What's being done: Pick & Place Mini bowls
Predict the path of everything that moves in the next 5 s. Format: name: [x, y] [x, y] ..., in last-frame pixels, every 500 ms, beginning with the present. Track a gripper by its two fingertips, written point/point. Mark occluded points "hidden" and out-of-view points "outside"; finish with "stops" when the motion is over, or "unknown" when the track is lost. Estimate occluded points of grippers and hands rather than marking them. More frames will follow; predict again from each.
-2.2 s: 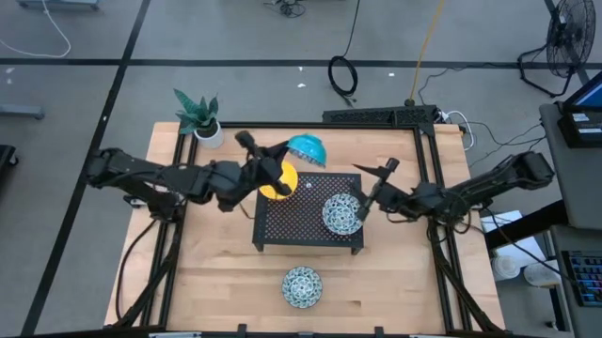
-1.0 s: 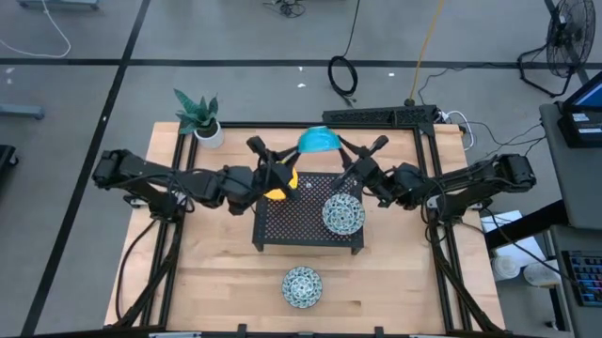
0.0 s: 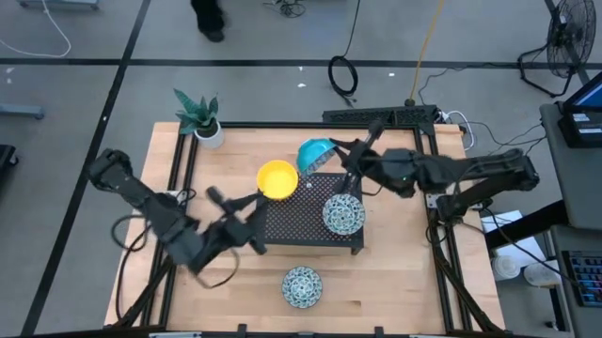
teal bowl with patterned interior: [316, 156] [330, 164] [343, 171] [353, 181] [354, 198] [350, 212] [347, 214] [341, 205] [323, 197] [330, 199] [332, 199]
robot's left gripper: [265, 190]/[270, 198] [238, 215]/[243, 224] [251, 229]/[250, 238] stops
robot's right gripper: [330, 140]/[330, 140] [332, 144]/[332, 144] [352, 158]/[352, 158] [359, 169]/[359, 169] [363, 185]/[363, 185] [357, 200]/[357, 200] [355, 203]/[355, 203] [346, 197]/[346, 197] [332, 179]/[332, 179] [336, 185]/[336, 185] [339, 194]/[339, 194]

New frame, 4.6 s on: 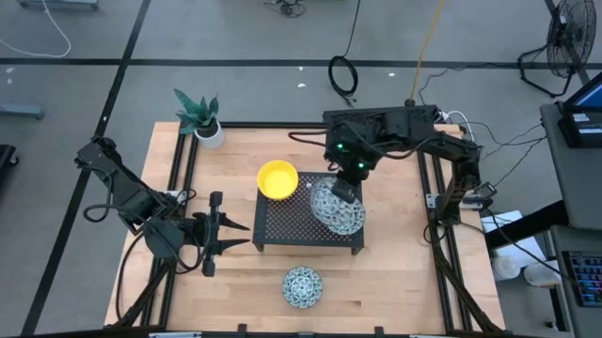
teal bowl with patterned interior: [333, 200] [332, 199] [341, 192] [367, 181] [361, 203] [347, 210] stops
robot's right gripper: [338, 188]/[338, 188] [339, 193]/[339, 193] [342, 184]/[342, 184] [377, 161]/[377, 161] [370, 196]/[370, 196] [355, 200]/[355, 200] [353, 200]/[353, 200] [352, 202]/[352, 202] [351, 203]/[353, 199] [350, 200]/[354, 194] [358, 190]/[362, 185]

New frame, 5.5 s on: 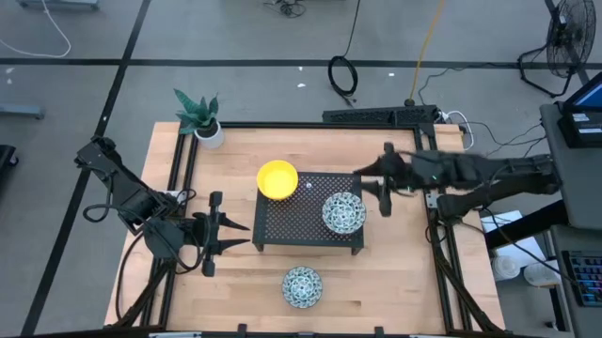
robot's right gripper: [352, 182]/[353, 173] [347, 200]/[347, 199] [343, 203]/[343, 203] [344, 204]/[344, 204] [346, 205]/[346, 205] [347, 220]/[347, 220] [348, 220]/[348, 220] [348, 216]/[348, 216] [318, 210]/[318, 210] [314, 209]/[314, 209] [342, 213]/[342, 213]

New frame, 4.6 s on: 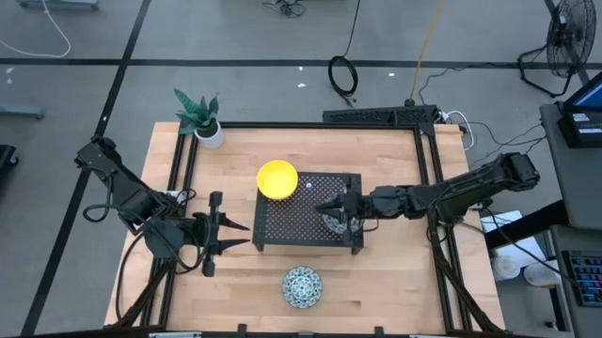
robot's left gripper: [252, 230]/[251, 240] [252, 230]/[251, 240] [252, 230]/[251, 240] [256, 227]/[256, 238] [297, 290]/[295, 300] [284, 290]/[291, 303] [283, 278]/[295, 287] [275, 279]/[287, 287] stops
robot's right gripper: [315, 209]/[315, 209] [355, 220]/[355, 220] [375, 230]/[375, 230] [382, 226]/[382, 226] [382, 226]/[382, 226] [383, 226]/[383, 226] [394, 217]/[394, 217] stops

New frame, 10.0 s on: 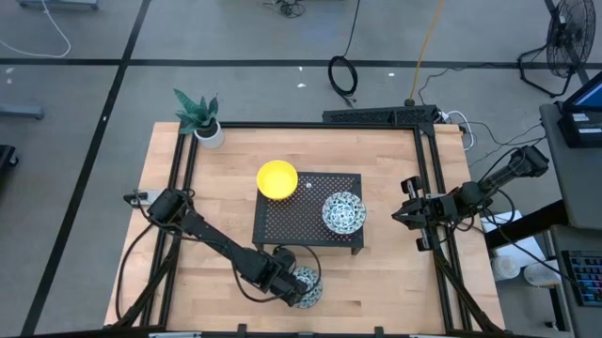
teal bowl with patterned interior: [302, 286] [303, 290] [303, 290] [303, 291] [317, 288] [334, 284] [344, 230] [343, 180] [346, 168] [347, 163] [342, 172]
robot's left gripper: [284, 278]/[291, 283] [288, 281]/[289, 281] [288, 281]/[288, 281] [287, 281]/[288, 281] [294, 282]/[294, 282] [330, 294]/[330, 295] [336, 211]/[336, 211] [330, 164]/[330, 164] [335, 155]/[335, 155] [334, 152]/[336, 153] [331, 171]/[338, 180]
robot's right gripper: [395, 216]/[395, 216] [395, 216]/[395, 216] [395, 216]/[395, 216] [395, 216]/[395, 216] [394, 216]/[394, 216] [393, 215]/[393, 215] [376, 227]/[374, 219] [349, 204]/[359, 183] [355, 177]/[365, 163] [360, 163]/[361, 162] [355, 169]/[356, 169]

